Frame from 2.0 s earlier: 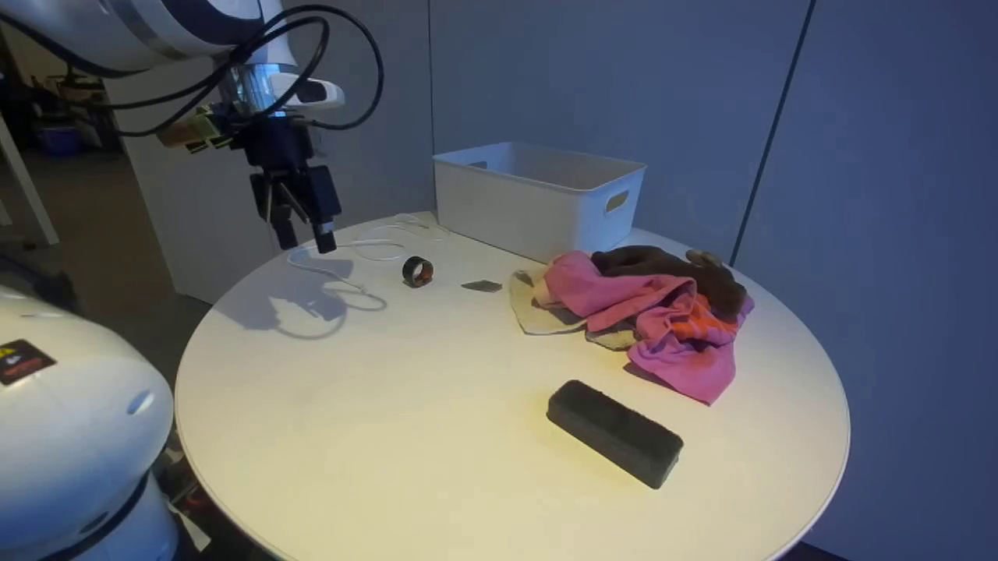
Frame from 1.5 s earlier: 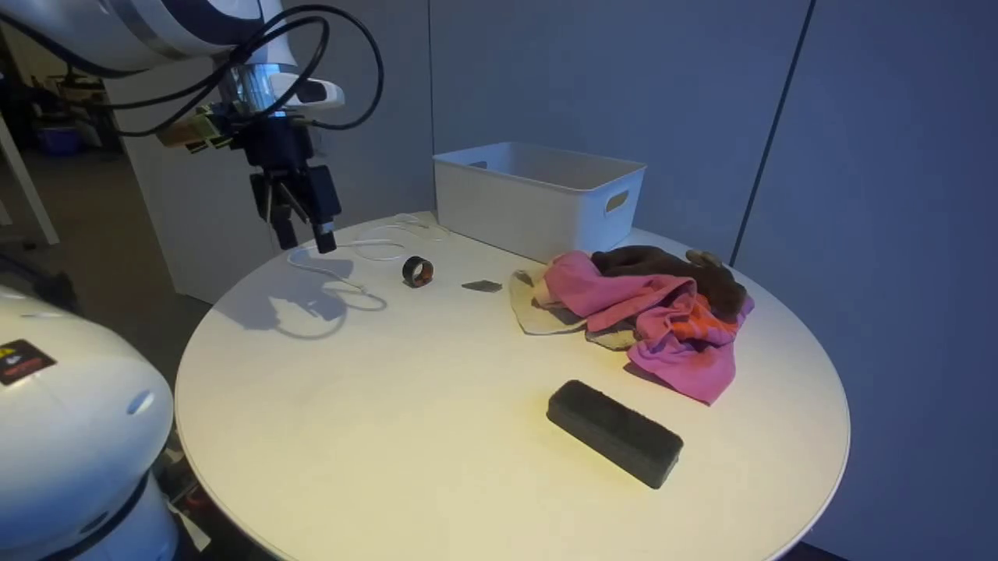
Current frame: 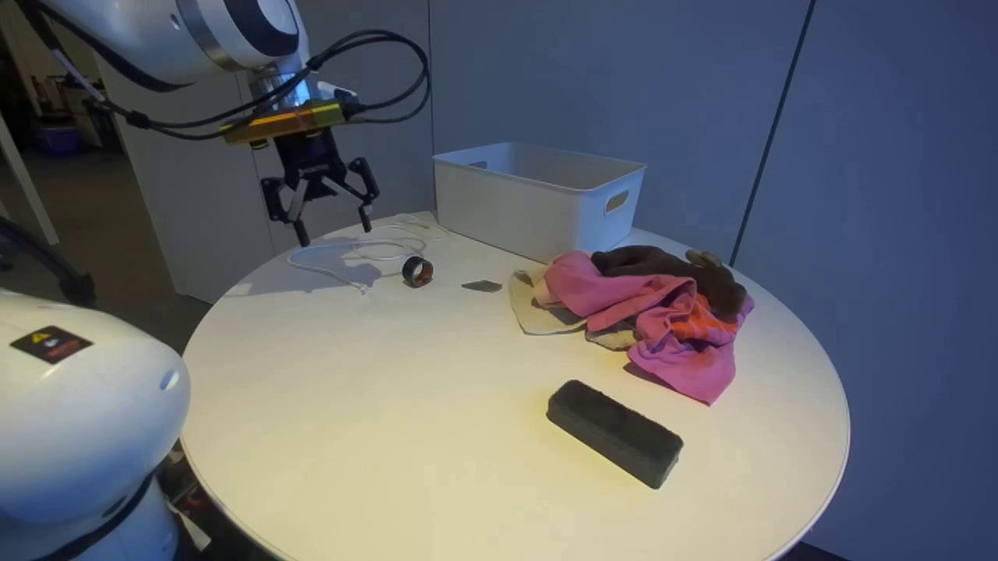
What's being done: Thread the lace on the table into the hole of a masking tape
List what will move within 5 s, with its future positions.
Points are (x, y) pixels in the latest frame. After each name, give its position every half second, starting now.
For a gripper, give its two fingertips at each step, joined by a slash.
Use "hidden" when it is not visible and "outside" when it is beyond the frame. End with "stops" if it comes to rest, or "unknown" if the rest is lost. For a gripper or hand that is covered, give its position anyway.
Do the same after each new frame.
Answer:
gripper: (367, 229)/(310, 244) (375, 246)/(323, 263) (386, 276)/(336, 291) (385, 282)/(339, 294) (365, 288)/(346, 292) (351, 293)/(348, 293) (358, 270)/(355, 272) (374, 253)/(364, 257) (369, 246)/(340, 257) (369, 247)/(328, 265) (362, 266)/(323, 281)

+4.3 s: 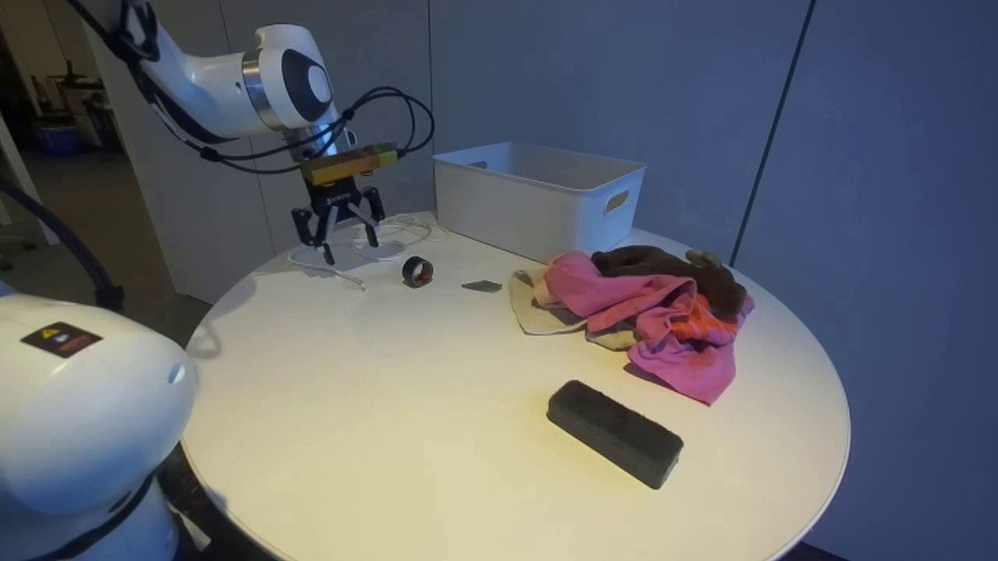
white lace cord: (360, 248) (360, 248) (360, 248) (362, 248) (367, 246) (371, 245) (373, 245) stops
gripper: (372, 246)/(334, 262) (360, 260)/(320, 275) (358, 271)/(333, 281) (347, 281)/(344, 282) (361, 269)/(357, 271) (376, 261)/(373, 263) (375, 261)/(372, 263) (381, 255)/(379, 257) (381, 258)/(379, 260) (381, 257)/(379, 258) (398, 261)/(396, 263)

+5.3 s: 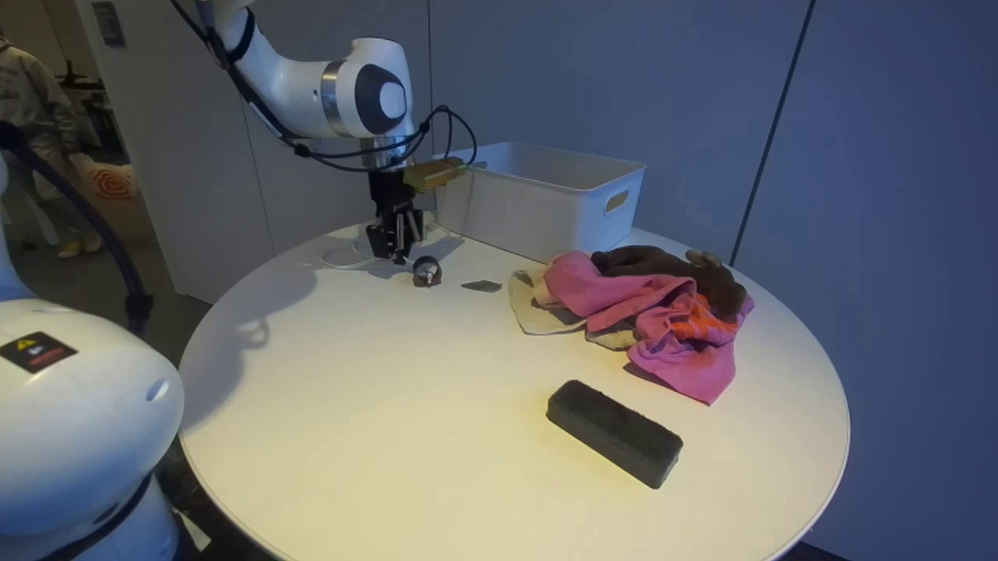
gripper: (403, 267)/(401, 268) (404, 272)/(402, 273) (419, 276)/(416, 277) (429, 276)/(415, 281) (419, 258)/(388, 273) (439, 210)/(398, 229) (475, 217)/(426, 232) (483, 251)/(434, 264) (480, 287)/(434, 303) (475, 292)/(444, 304) (458, 303)/(453, 304)

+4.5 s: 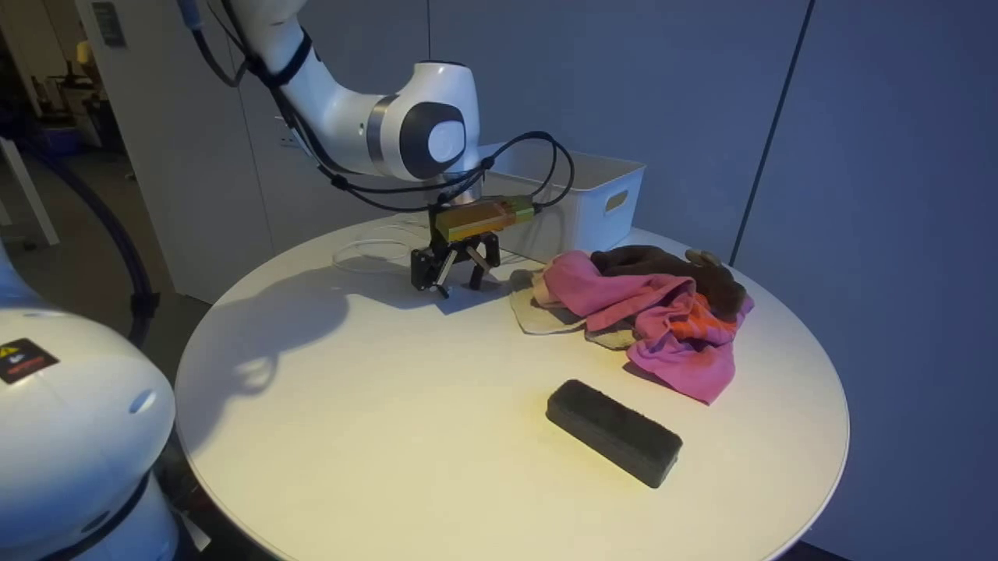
white lace cord: (388, 251) (386, 251) (385, 251) (385, 251) (385, 251) (385, 251) (385, 251) (385, 251) (387, 251) (402, 253) (420, 257)
gripper: (474, 293)/(445, 304) (457, 303)/(454, 304) (474, 288)/(470, 289) (477, 276)/(463, 281) (462, 261)/(426, 277) (465, 267)/(426, 285) (472, 277)/(434, 294) (465, 282)/(447, 291) (455, 286)/(451, 288) (476, 272)/(471, 273) (545, 269)/(539, 271)

